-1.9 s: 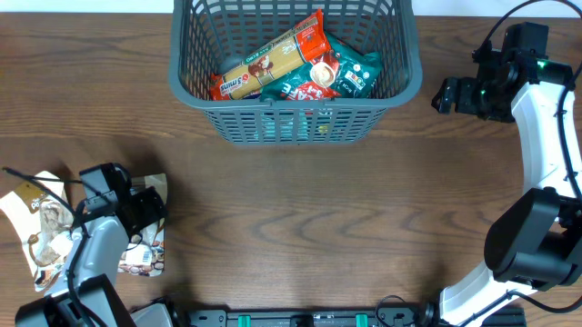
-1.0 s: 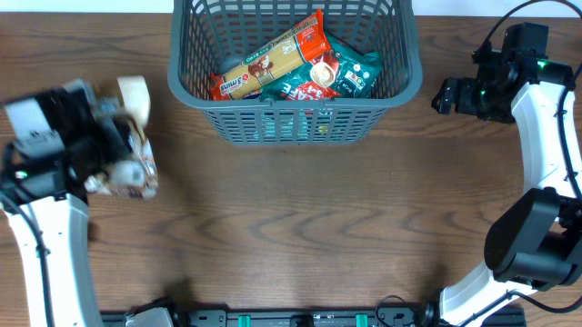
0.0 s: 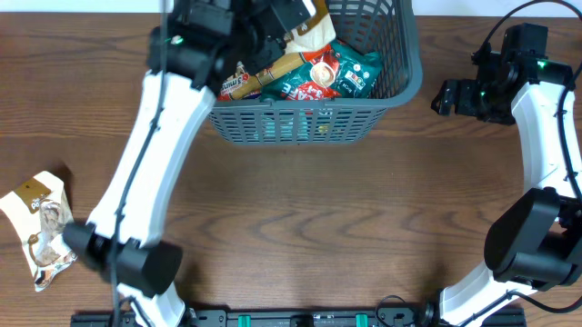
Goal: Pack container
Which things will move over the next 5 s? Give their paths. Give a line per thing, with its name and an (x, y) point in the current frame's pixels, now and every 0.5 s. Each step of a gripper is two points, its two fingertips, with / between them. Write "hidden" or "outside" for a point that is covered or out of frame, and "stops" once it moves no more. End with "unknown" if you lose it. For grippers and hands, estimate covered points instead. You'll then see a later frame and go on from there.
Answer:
beige snack pouch: (277, 53) (283, 82) (269, 89) stops
beige snack pouch: (44, 228) (44, 228) (44, 228) (44, 228) (44, 228) (44, 228) (44, 228) (48, 225) (59, 204) (88, 122) (186, 38)
left gripper: (276, 29)/(277, 56) (292, 58)/(283, 80) (215, 50)/(216, 81) (129, 85)/(143, 115) (70, 152)/(91, 180) (57, 187)/(77, 213) (59, 195)/(77, 221) (59, 198)/(74, 221) (58, 185)/(71, 204) (87, 99)/(97, 125) (187, 24)/(192, 55)

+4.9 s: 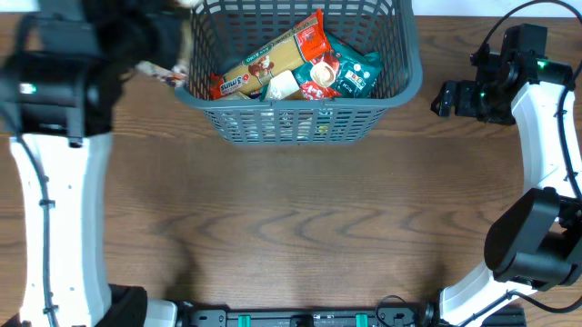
beige snack pouch: (169, 38) (255, 38) (257, 56) stops
left gripper: (171, 23)/(176, 56) (253, 27)/(255, 51) (271, 55)/(259, 84) (246, 27)/(266, 65) (207, 86)/(239, 109) (168, 145)/(213, 152) (136, 193)/(192, 186) stops
right gripper: (433, 108)/(446, 92) (433, 108)/(446, 92) (434, 104)/(446, 88) (440, 84)/(452, 69) (436, 118)/(461, 109) (431, 152)/(471, 148) (427, 180)/(478, 180) (423, 183)/(478, 181) (407, 198)/(478, 184) (392, 184)/(456, 171) (399, 183)/(463, 177)

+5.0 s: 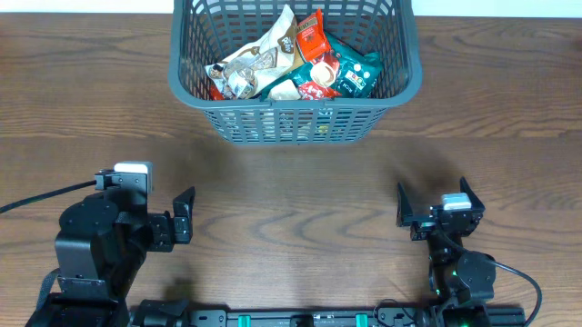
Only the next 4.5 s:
left gripper: (136, 193)/(192, 187) (117, 196)/(189, 192) (98, 198)/(187, 197) (107, 195)/(190, 195) (122, 191)/(195, 191) (138, 188)/(200, 188) (145, 186)/(204, 188) (149, 185)/(209, 189) stops

